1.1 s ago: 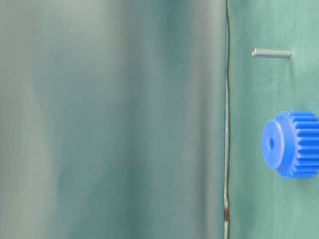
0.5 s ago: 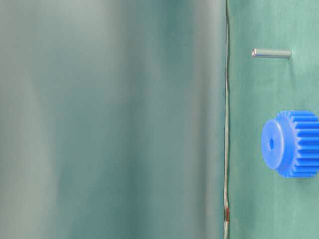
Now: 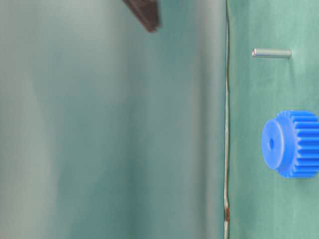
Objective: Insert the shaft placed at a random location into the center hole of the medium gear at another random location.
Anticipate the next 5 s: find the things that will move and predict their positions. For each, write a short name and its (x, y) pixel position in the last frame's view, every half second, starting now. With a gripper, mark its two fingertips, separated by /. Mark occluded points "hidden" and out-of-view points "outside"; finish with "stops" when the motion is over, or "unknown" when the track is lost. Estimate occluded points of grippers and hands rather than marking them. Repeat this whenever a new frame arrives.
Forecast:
silver metal shaft: (272, 53) (272, 53) (272, 53) (271, 53) (242, 55) (223, 64) (223, 83) (227, 136) (238, 146) (248, 147) (247, 149)
black robot gripper: (152, 31)/(158, 27) (233, 53)/(222, 50) (256, 56)/(248, 53) (256, 55)/(253, 53) (228, 57)/(225, 55) (208, 66)/(205, 64) (208, 86)/(205, 83) (210, 138)/(207, 135) (219, 149)/(217, 146) (230, 150)/(228, 147) (228, 153)/(226, 150)

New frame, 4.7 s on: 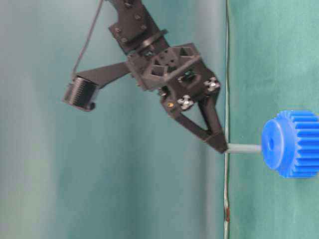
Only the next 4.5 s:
silver metal shaft: (242, 148) (251, 150) (255, 150) (250, 146) (265, 145) (281, 145) (285, 144) stops
black robot gripper: (224, 151)/(221, 148) (232, 154)/(229, 151) (236, 155)/(234, 152) (232, 151)/(229, 147) (247, 150)/(244, 147) (266, 149)/(262, 146) (270, 149)/(266, 146) (232, 152)/(229, 147) (180, 143)/(178, 137) (142, 124)/(142, 119)

